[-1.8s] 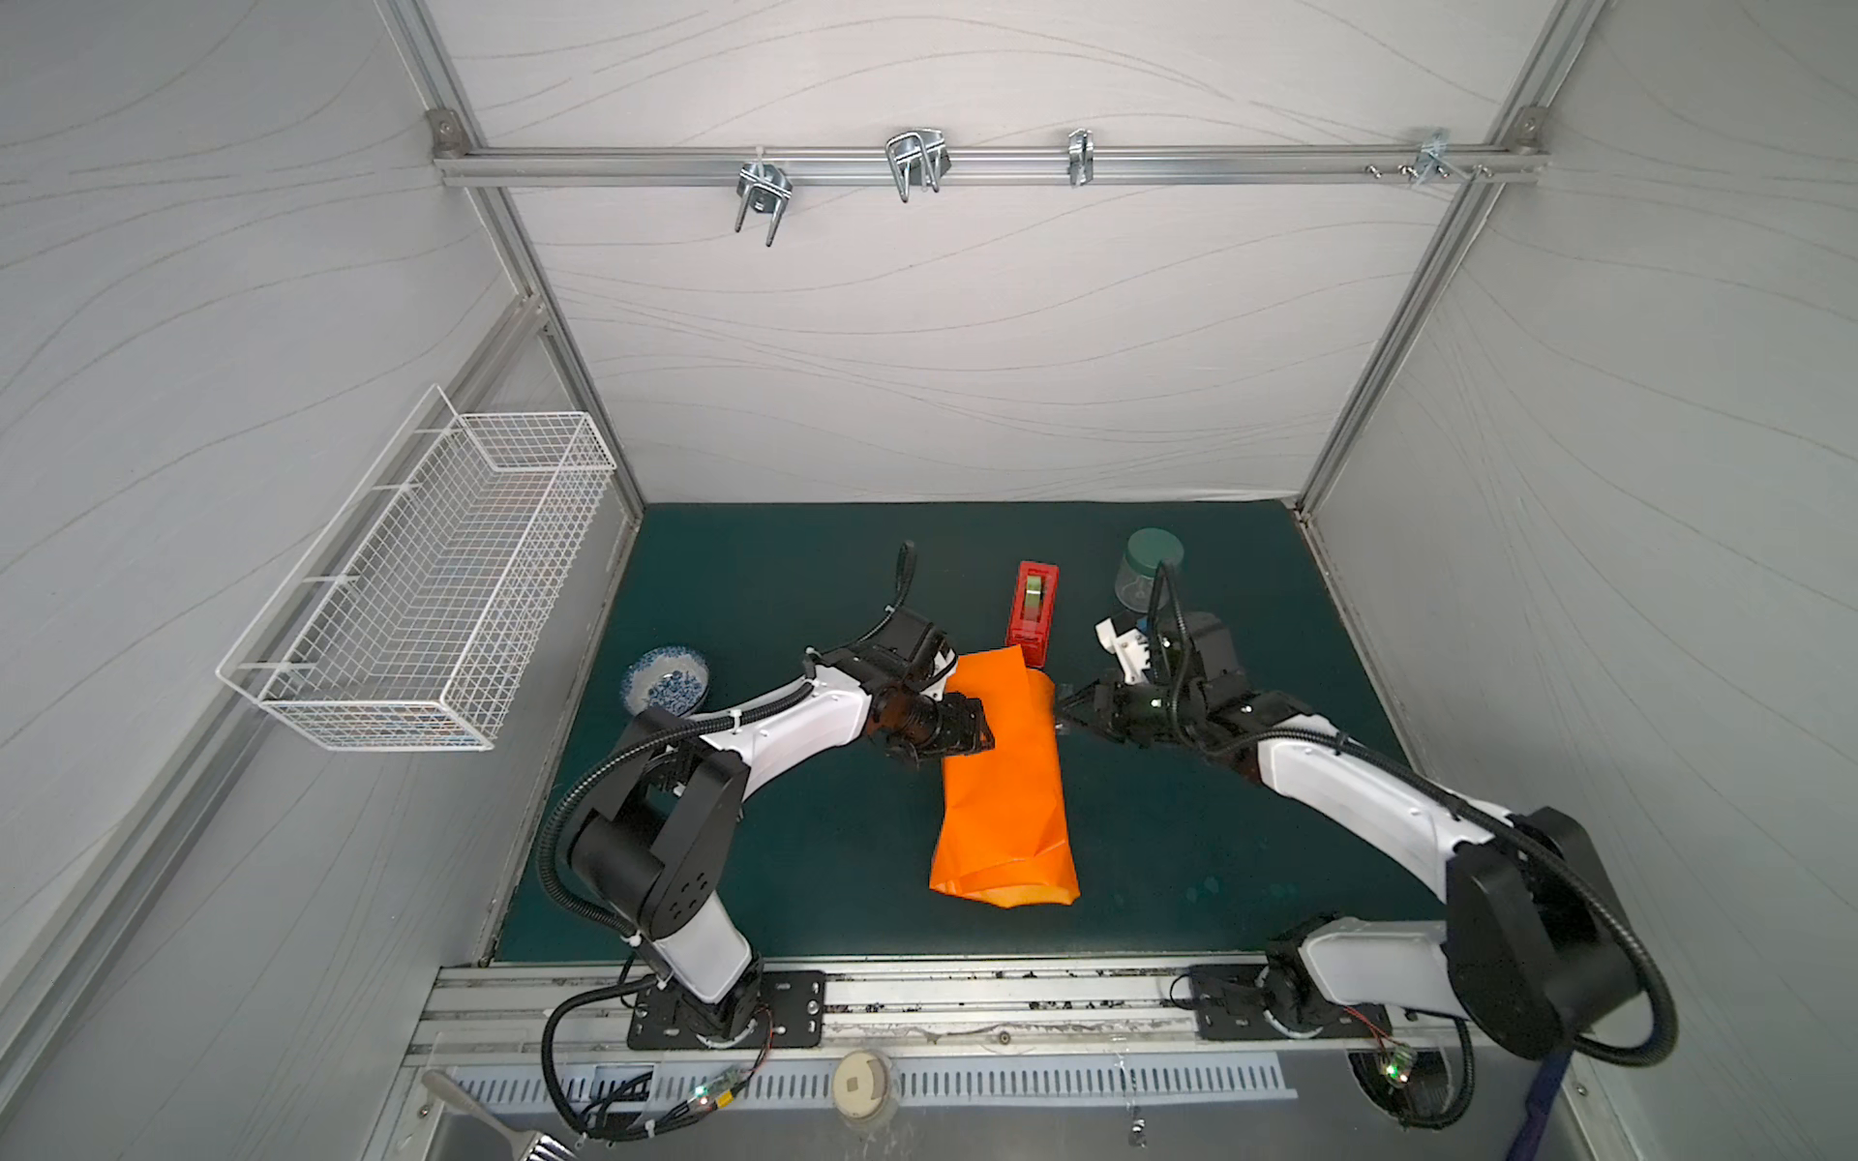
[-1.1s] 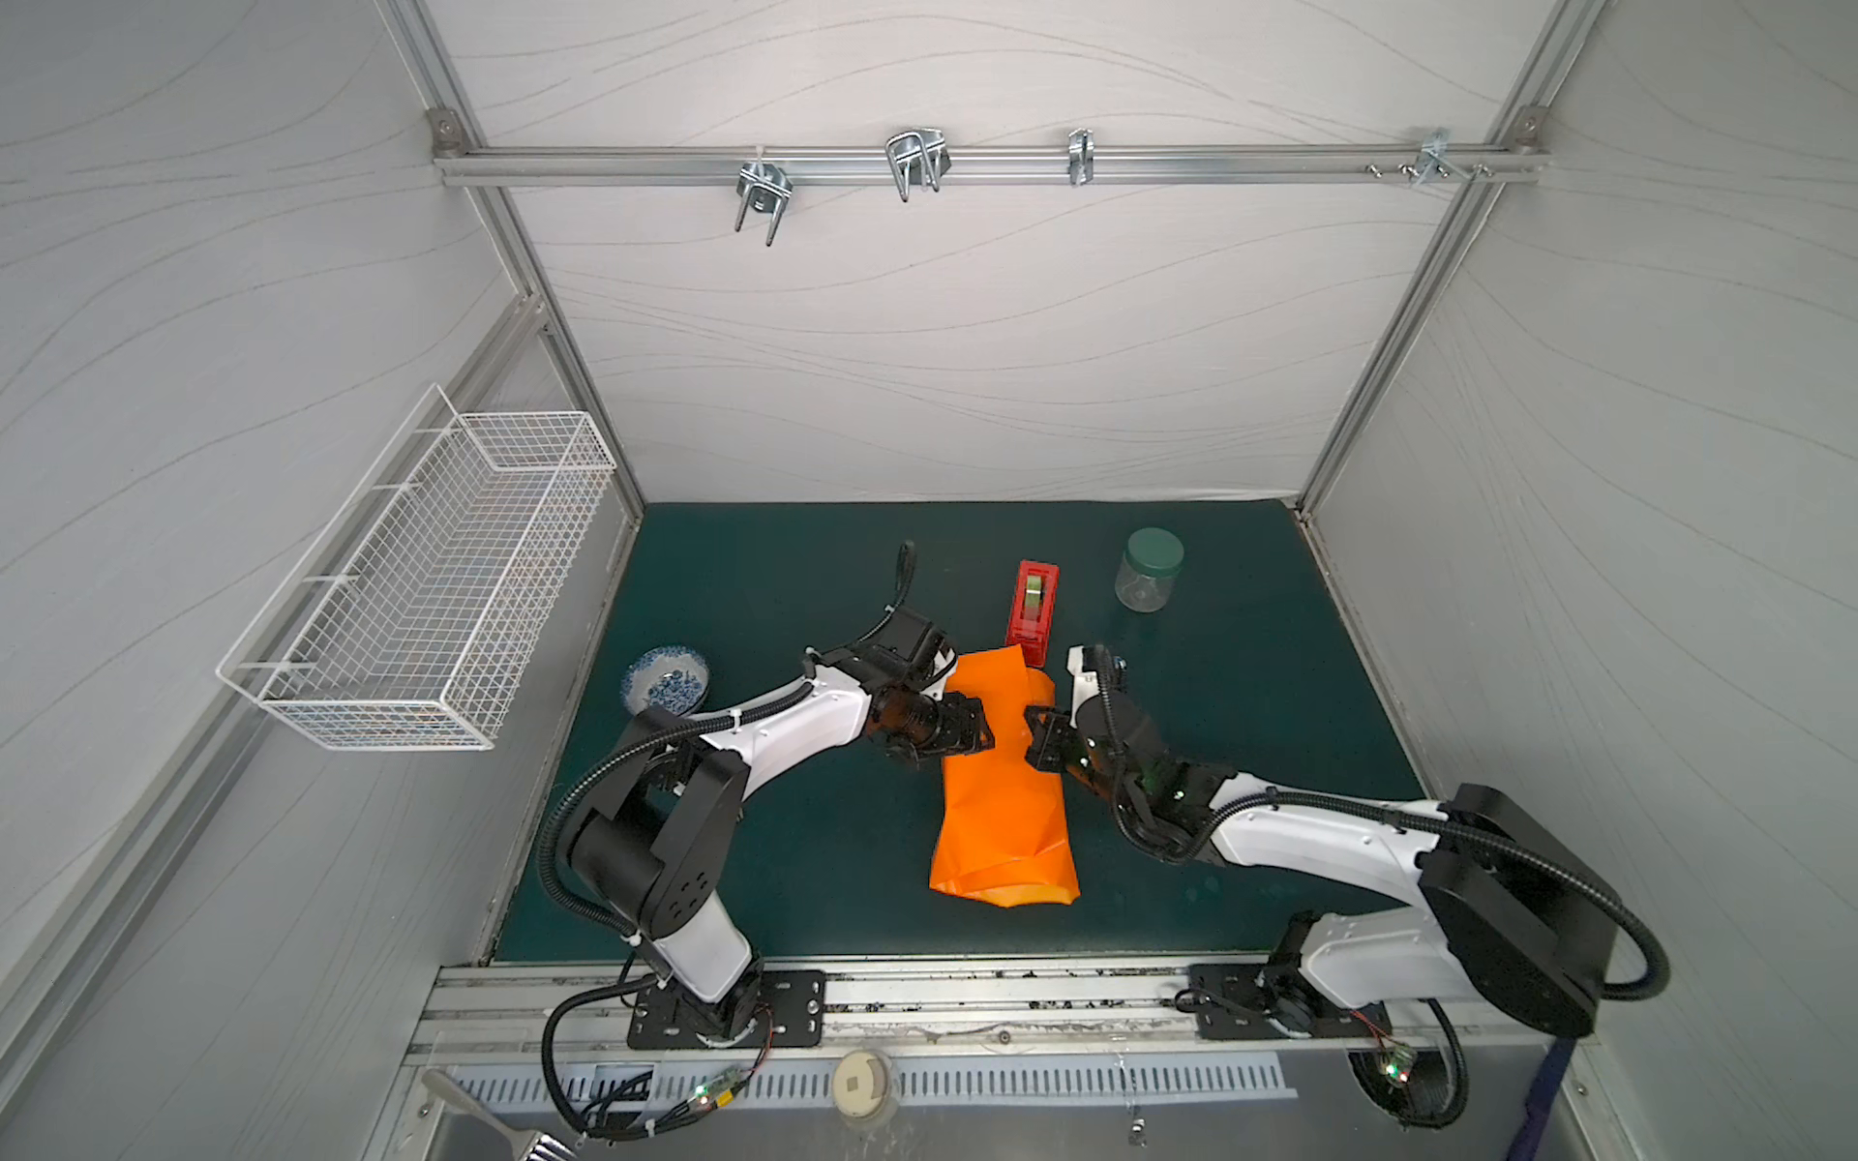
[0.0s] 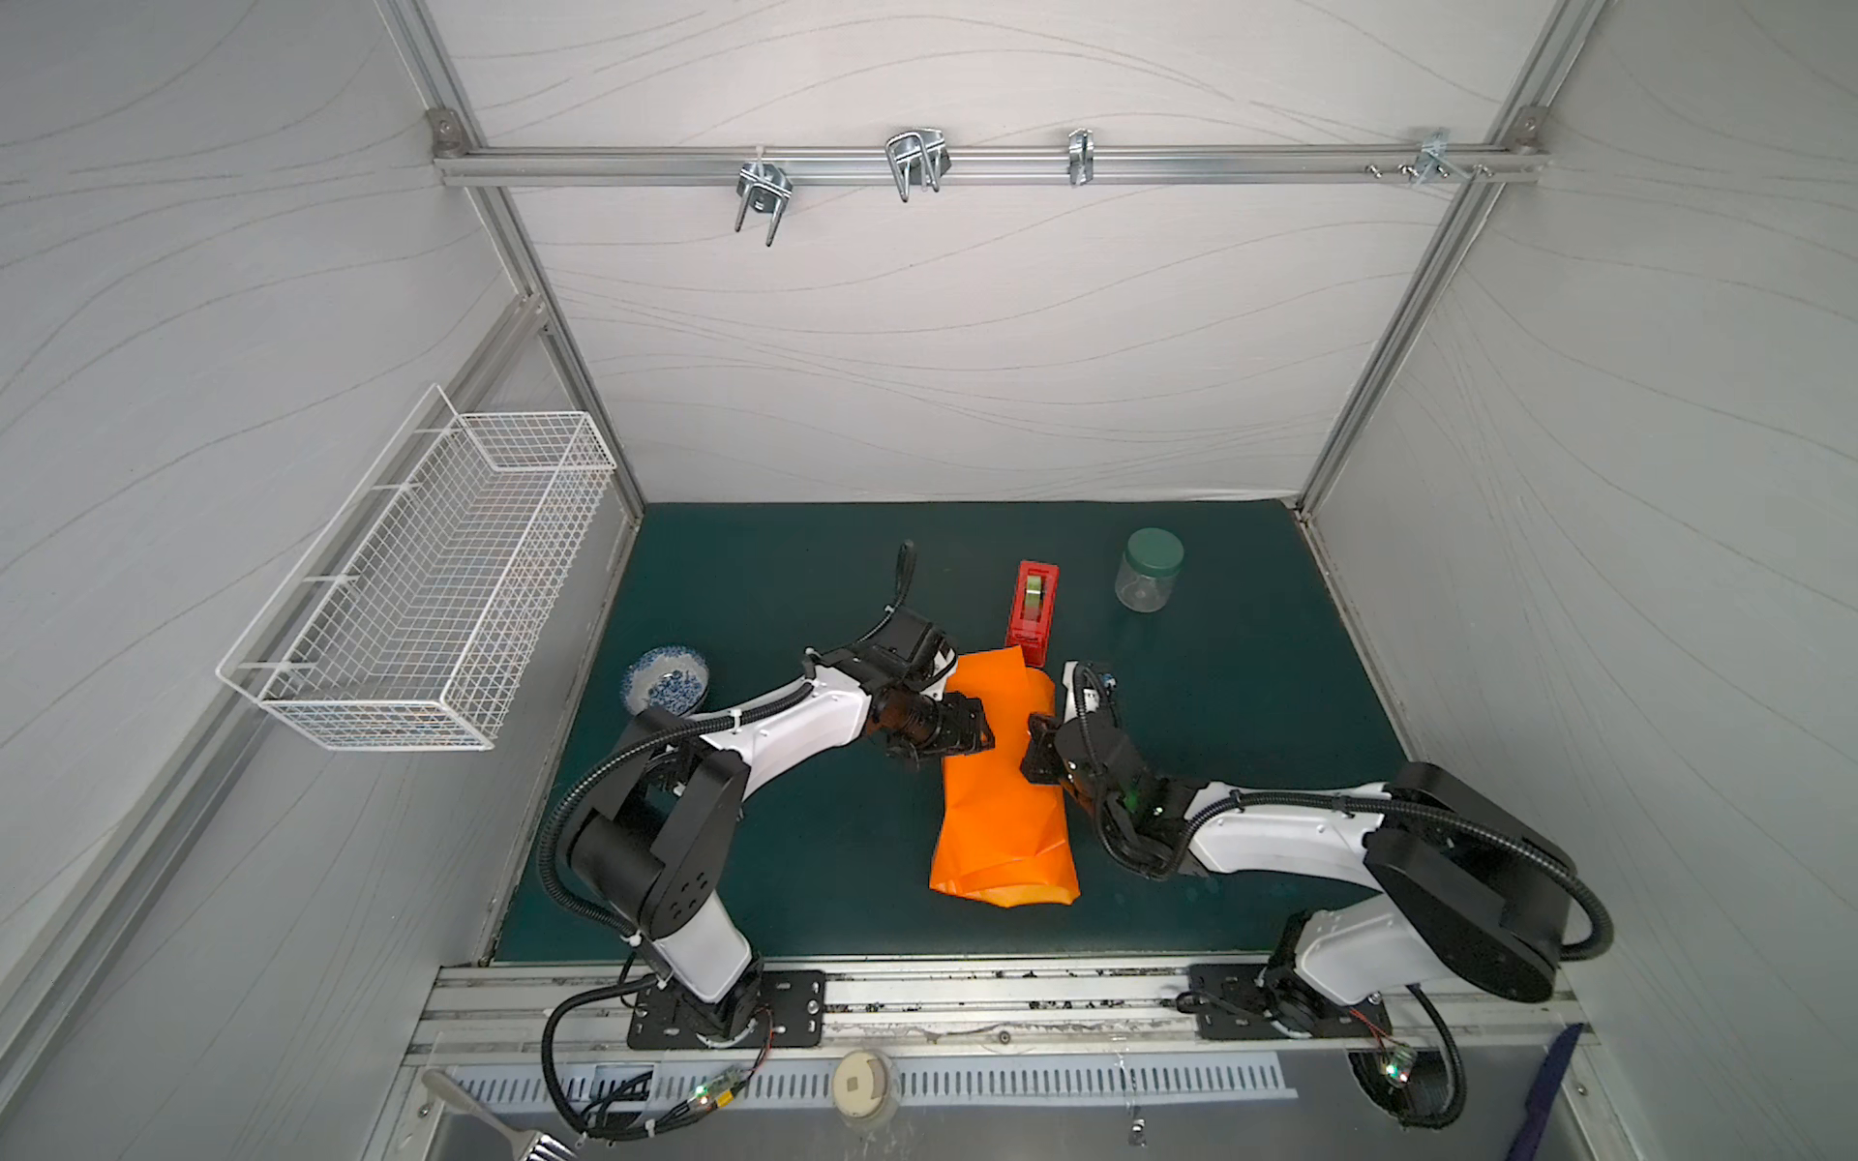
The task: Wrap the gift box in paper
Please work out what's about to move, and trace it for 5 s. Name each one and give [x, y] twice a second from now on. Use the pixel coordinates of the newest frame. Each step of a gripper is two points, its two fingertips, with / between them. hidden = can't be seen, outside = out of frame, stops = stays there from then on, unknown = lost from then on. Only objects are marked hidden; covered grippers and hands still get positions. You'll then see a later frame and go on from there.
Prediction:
robot's right gripper: [1035, 715]/[1035, 715] [1035, 716]/[1036, 716] [1033, 715]/[1054, 714] [1068, 702]/[1101, 702] [1036, 710]/[1050, 705] [1021, 722]/[1030, 717] [1021, 720]/[1035, 714] [1023, 718]/[1044, 711] [1025, 720]/[1053, 713] [1021, 723]/[1046, 724] [1045, 713]/[1083, 718]

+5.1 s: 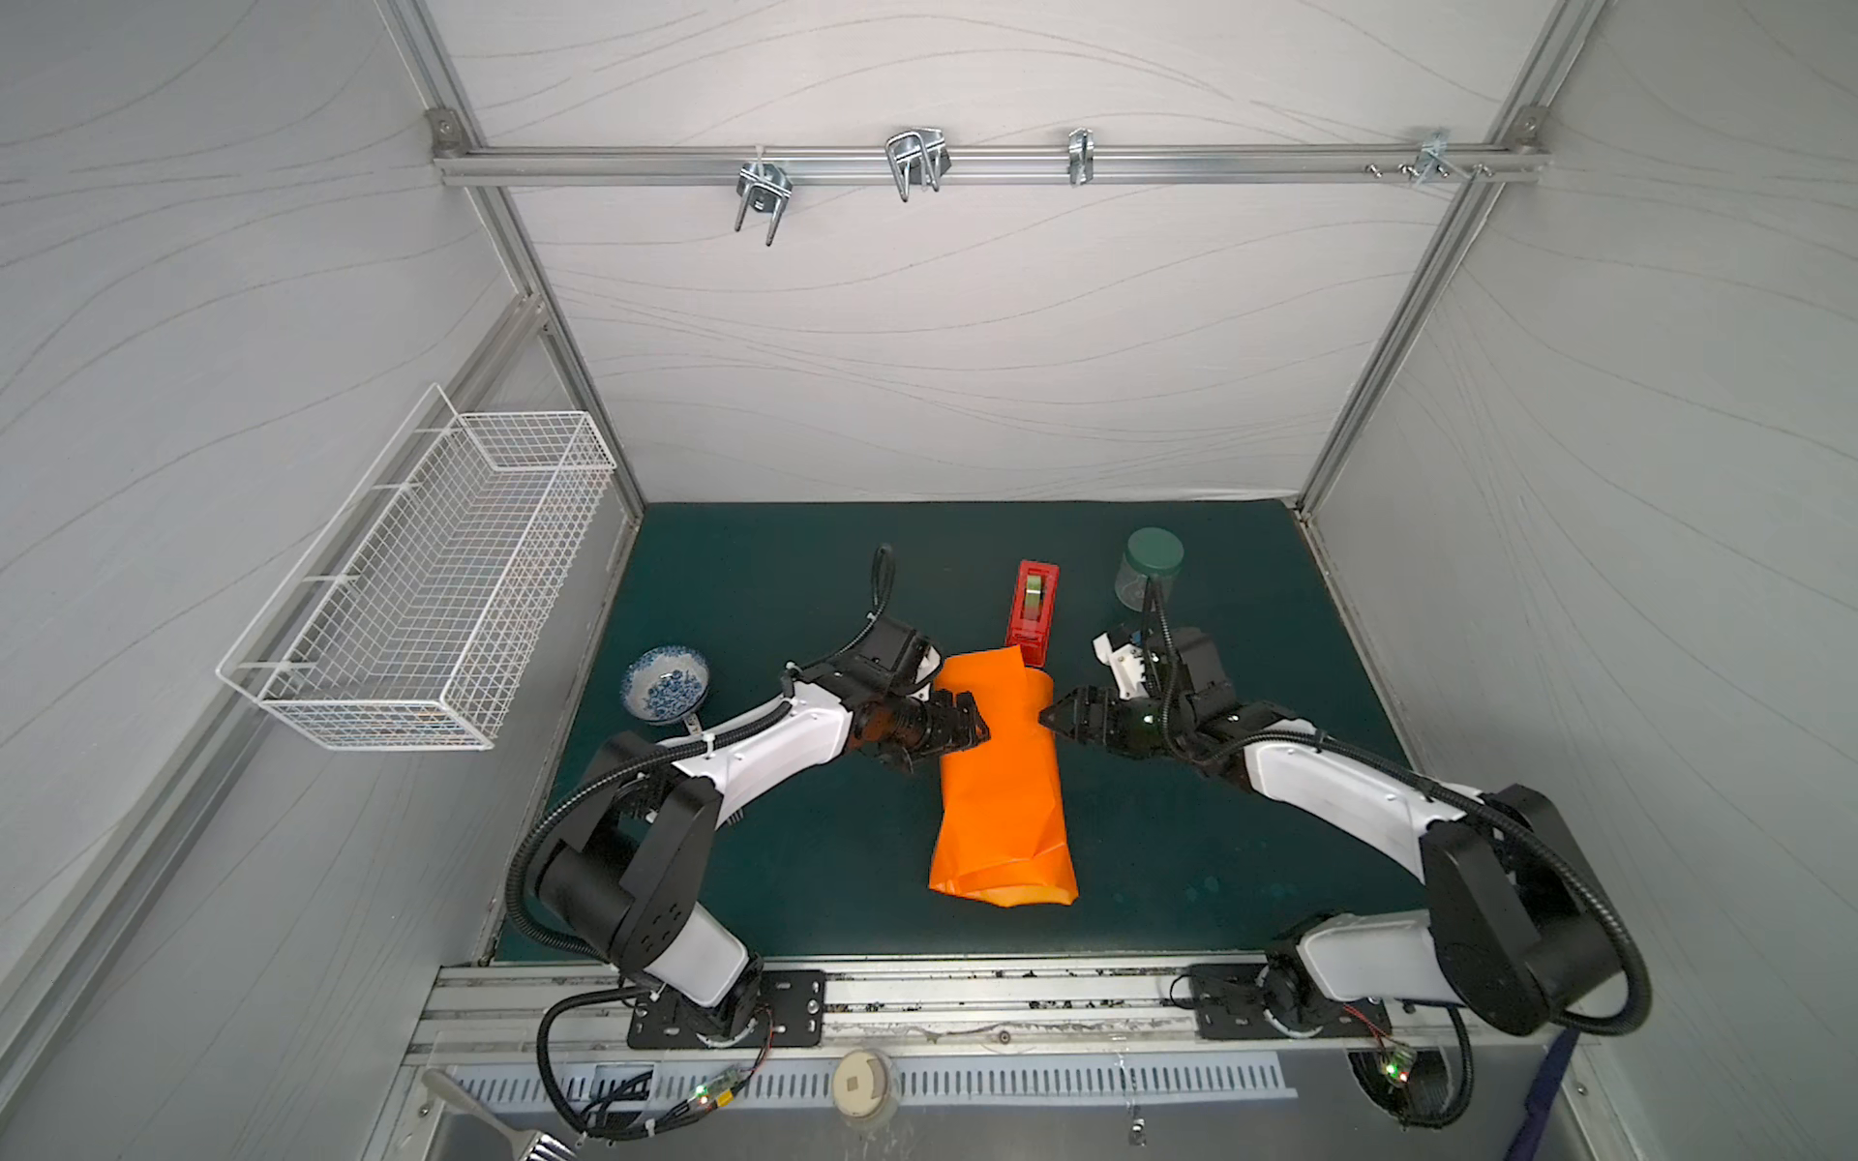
gift box in orange wrapping paper: [1002, 772] [999, 772] [967, 753] [955, 743] [955, 743] [956, 743] [957, 742] [955, 739] stops
robot's left gripper: [933, 749]/[987, 734] [938, 744]/[981, 723] [889, 725]/[929, 695] [877, 795]/[928, 778] [892, 828]/[945, 827] [892, 812]/[941, 814] [895, 807]/[937, 811] stops
robot's right gripper: [1039, 717]/[1077, 722] [1003, 732]/[1039, 738] [958, 693]/[995, 697] [977, 773]/[1024, 753] [986, 795]/[1026, 772] [992, 800]/[1026, 777] [997, 792]/[1023, 776] stops

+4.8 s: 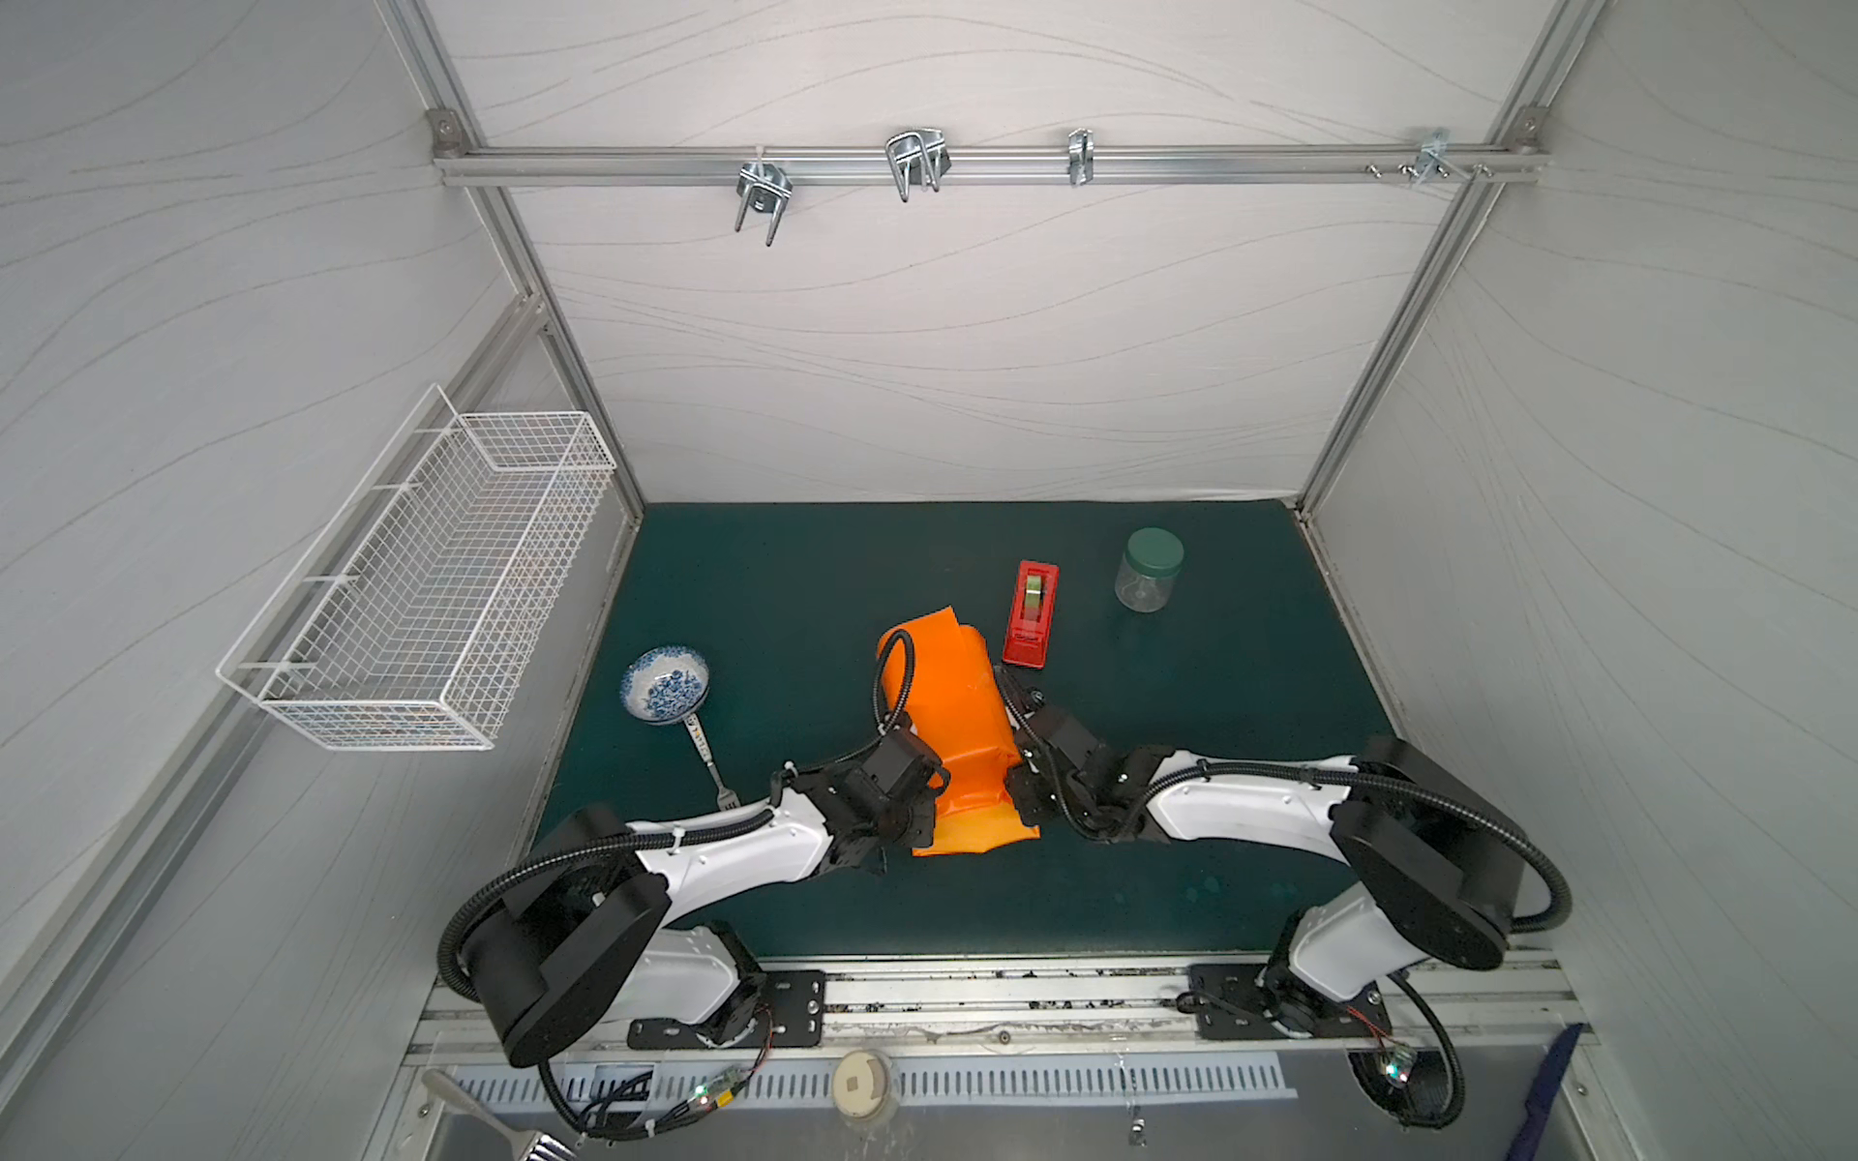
robot's left gripper: [902, 807]/[928, 809] [910, 805]/[922, 806] [908, 805]/[930, 805] [918, 802]/[923, 802] [912, 814]/[933, 812] [921, 817]/[922, 817] [922, 815]/[923, 815] [922, 811]/[923, 811] [922, 811]/[923, 811] [898, 804]/[937, 801] [873, 745]/[944, 752]

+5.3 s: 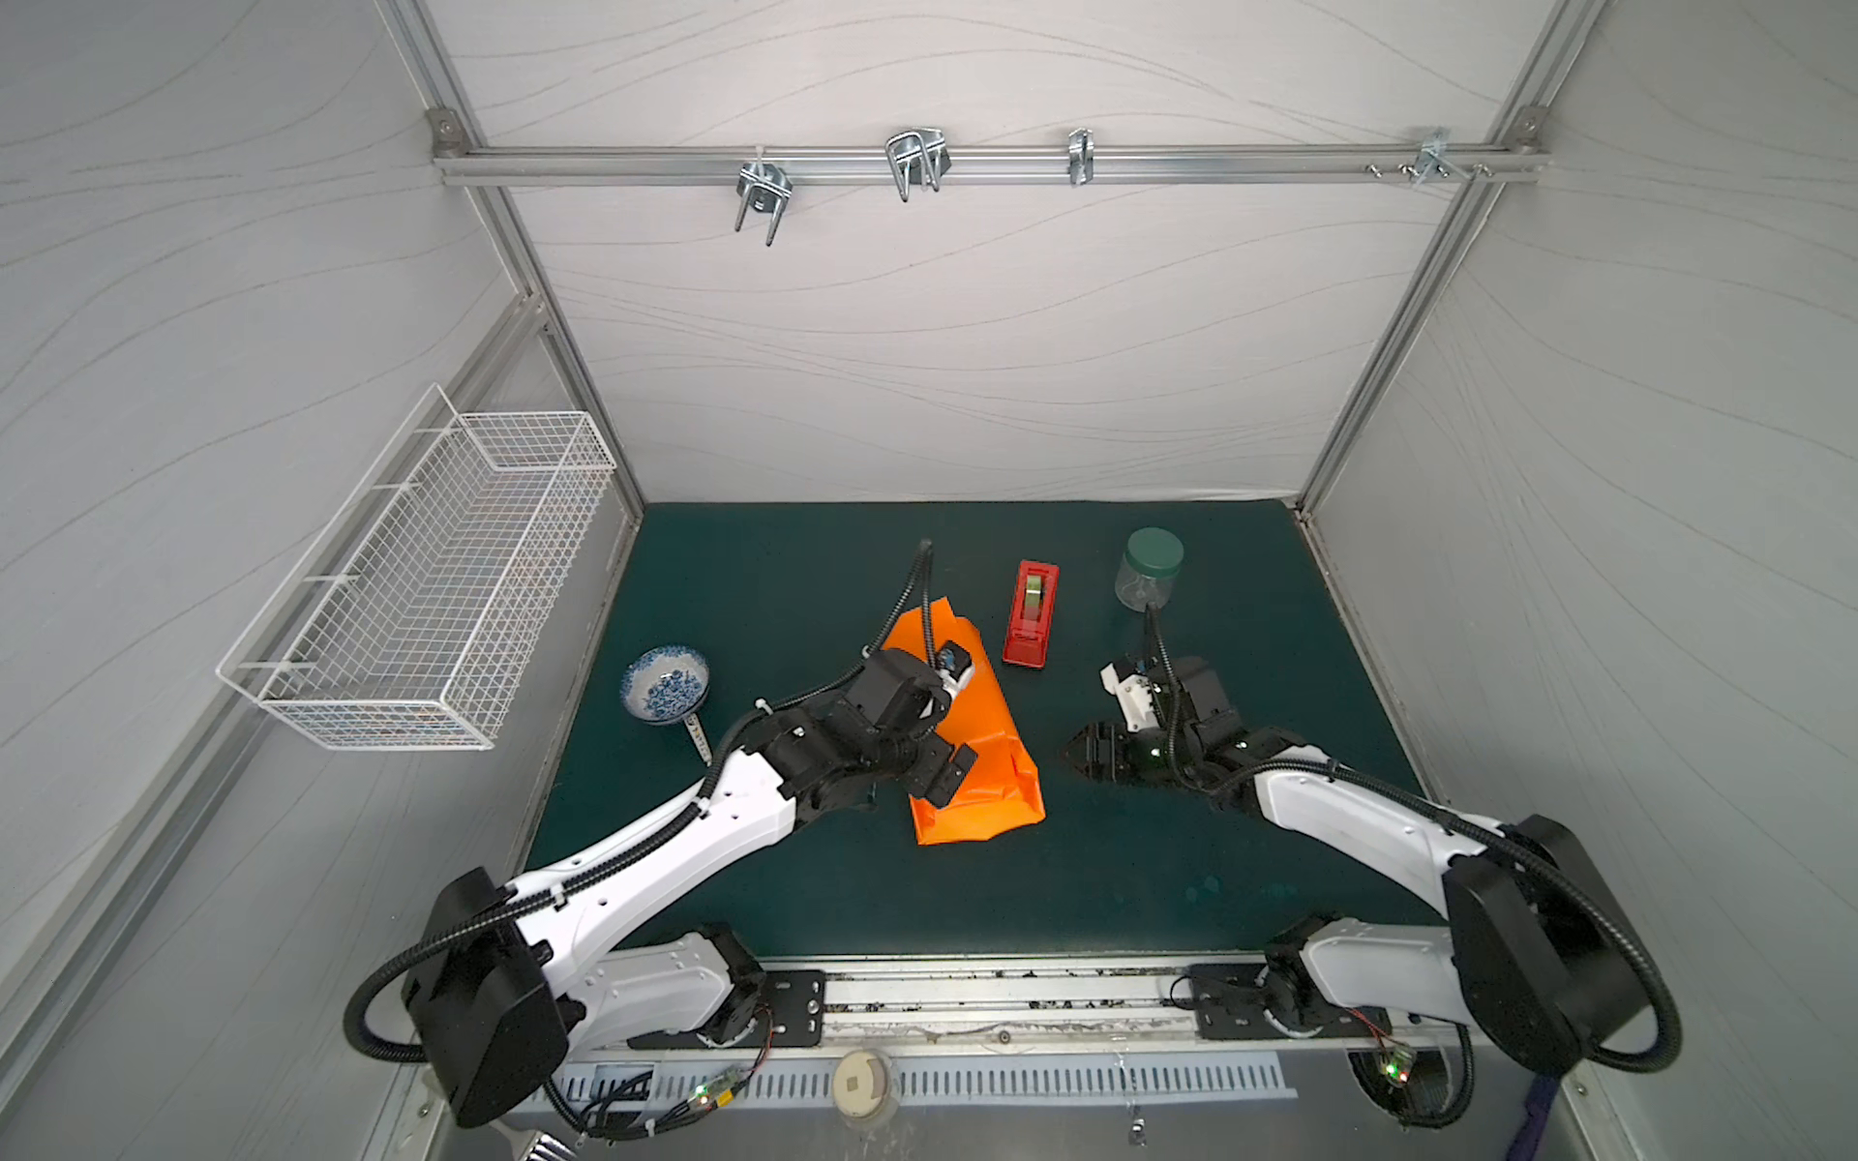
robot's left gripper: [907, 708]/[967, 756] [943, 706]/[964, 770] [938, 709]/[955, 769] [940, 708]/[957, 767] [940, 708]/[958, 767] [942, 709]/[964, 770] [959, 708]/[990, 775] [935, 676]/[969, 716] [915, 692]/[940, 721] stops
robot's right gripper: [1058, 752]/[1093, 751] [1050, 771]/[1078, 772] [1021, 775]/[1045, 773] [1007, 772]/[1028, 770] [999, 772]/[1020, 772] [999, 769]/[1019, 772] [996, 762]/[1014, 766] [1011, 781]/[1030, 782] [1000, 787]/[1014, 787] [984, 775]/[993, 775] [972, 765]/[979, 766]

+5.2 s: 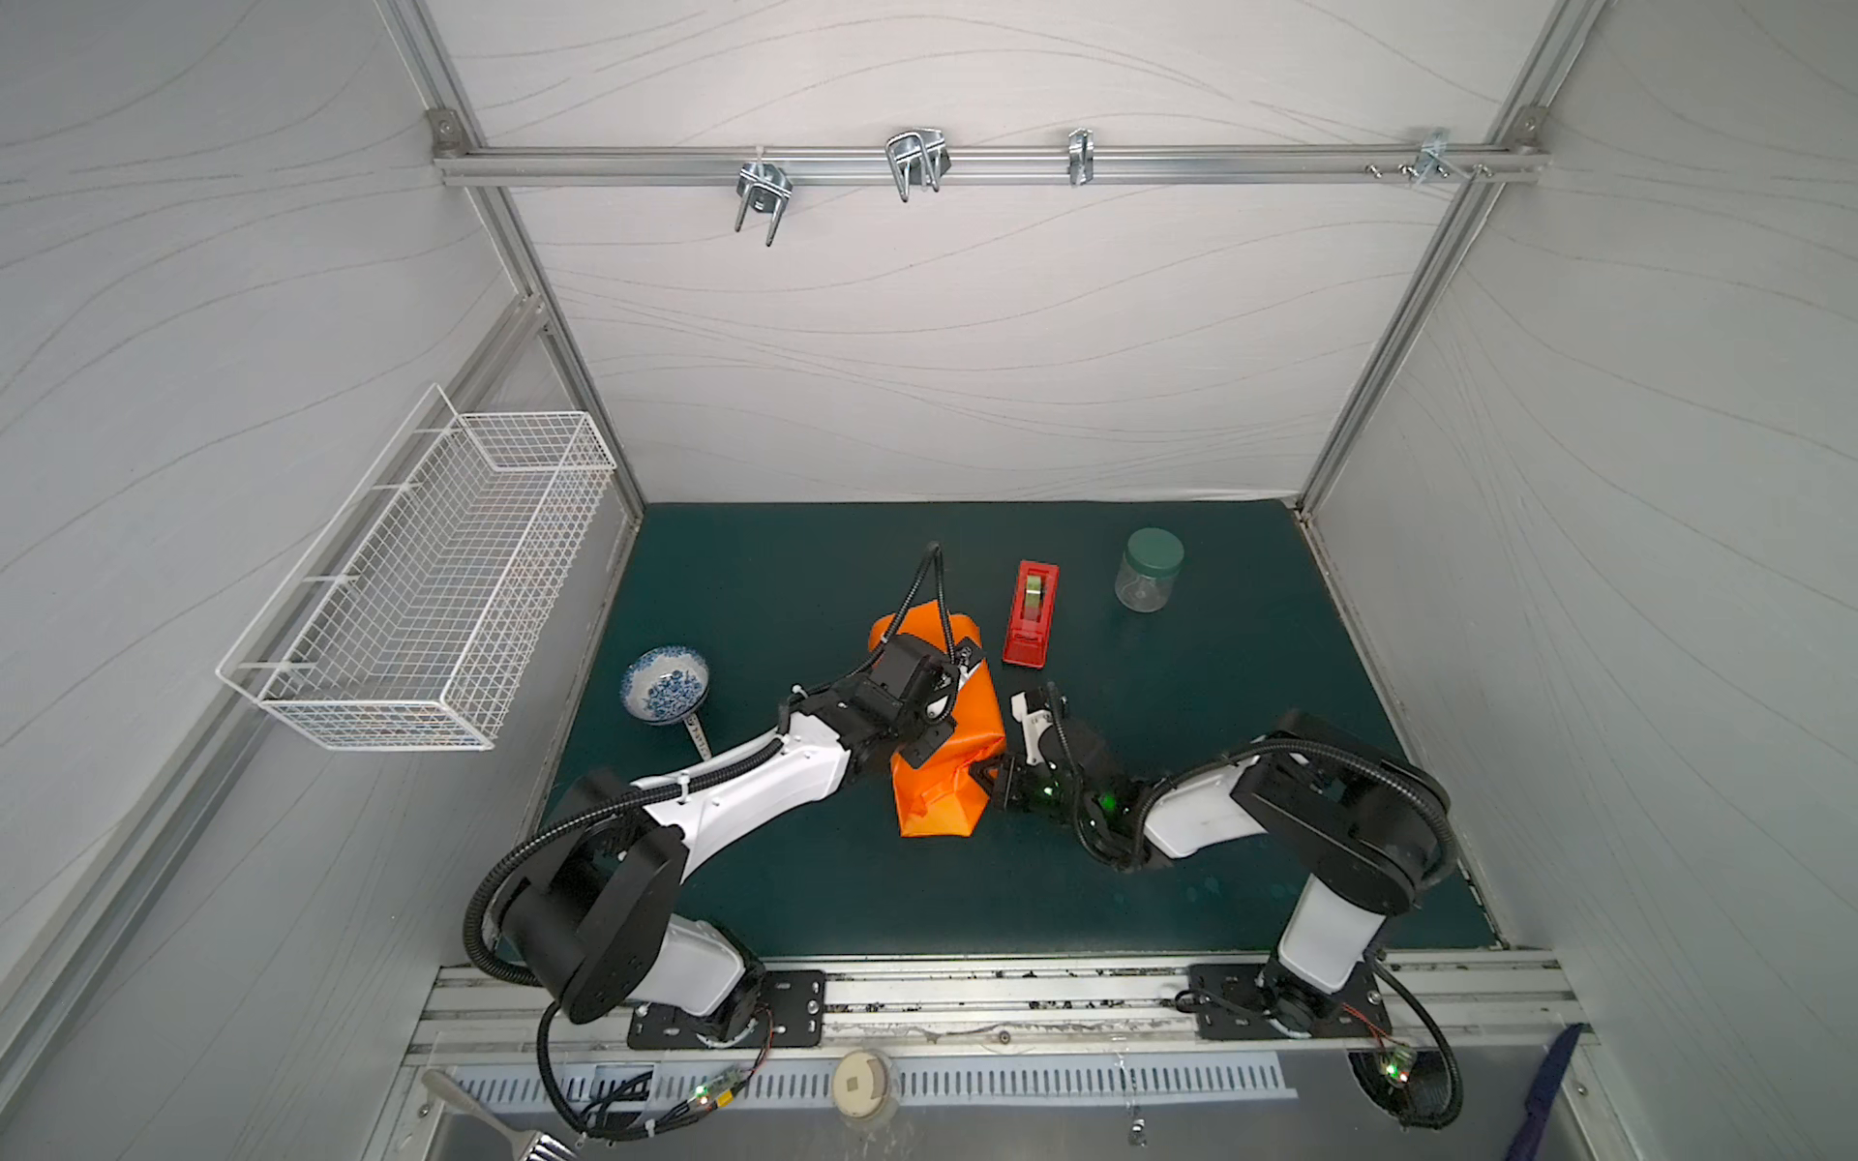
robot's right gripper: [973, 764]/[979, 764] [975, 765]/[983, 765] [989, 759]/[997, 759] [990, 767]/[996, 766] [987, 775]/[992, 775] [981, 795]/[985, 795] [979, 815]/[981, 815] [980, 817]/[982, 816] [994, 790]/[996, 790] [1004, 787]/[1007, 787] [996, 774]/[998, 774]

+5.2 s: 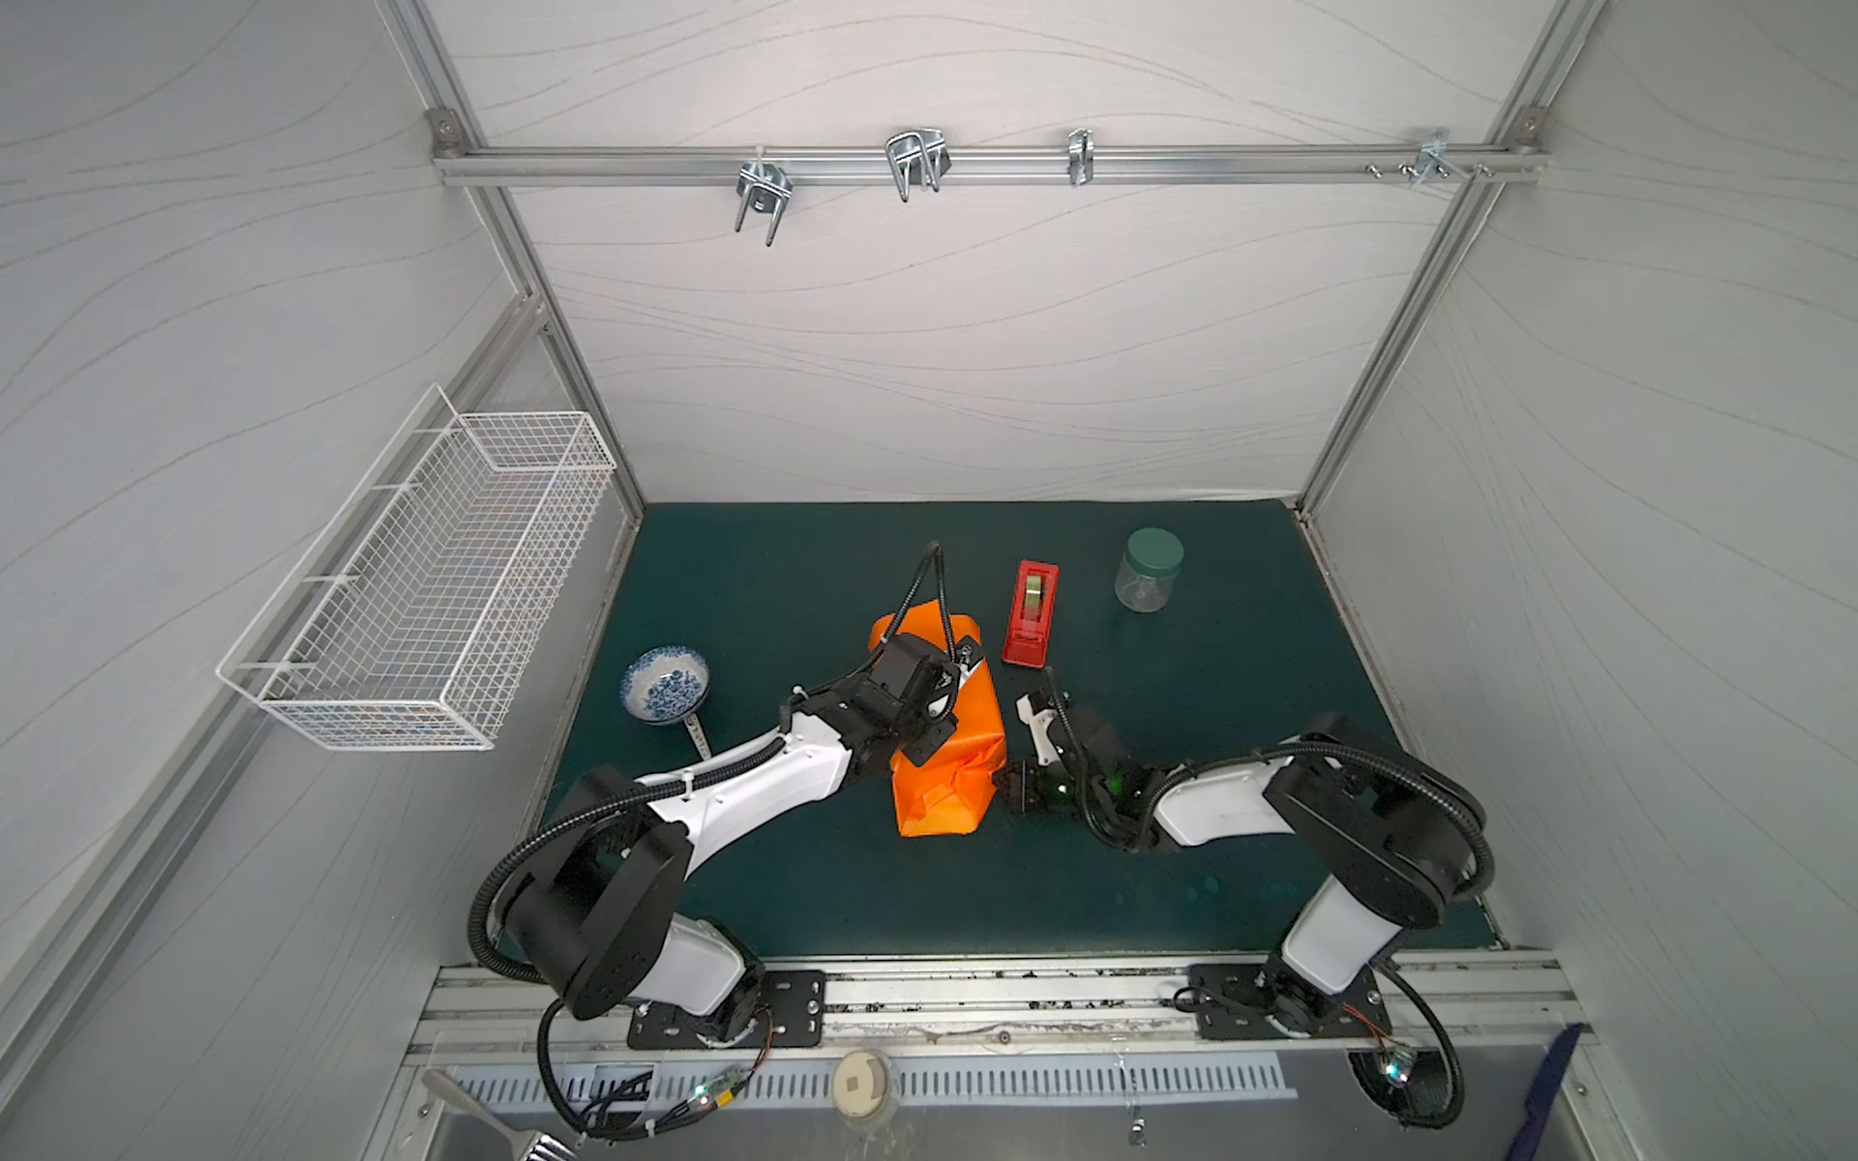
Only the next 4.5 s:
robot's left gripper: [919, 691]/[942, 716] [920, 691]/[943, 715] [919, 690]/[944, 716] [903, 668]/[950, 698] [863, 705]/[910, 697] [909, 708]/[949, 698] [853, 758]/[883, 748] [890, 801]/[896, 799] [919, 802]/[923, 801] [933, 801]/[939, 799]
robot's right gripper: [994, 773]/[996, 773] [981, 794]/[982, 794] [978, 820]/[978, 820] [1009, 764]/[1031, 758] [968, 700]/[1003, 701] [979, 733]/[1011, 733] [975, 709]/[999, 698] [956, 723]/[968, 718] stops

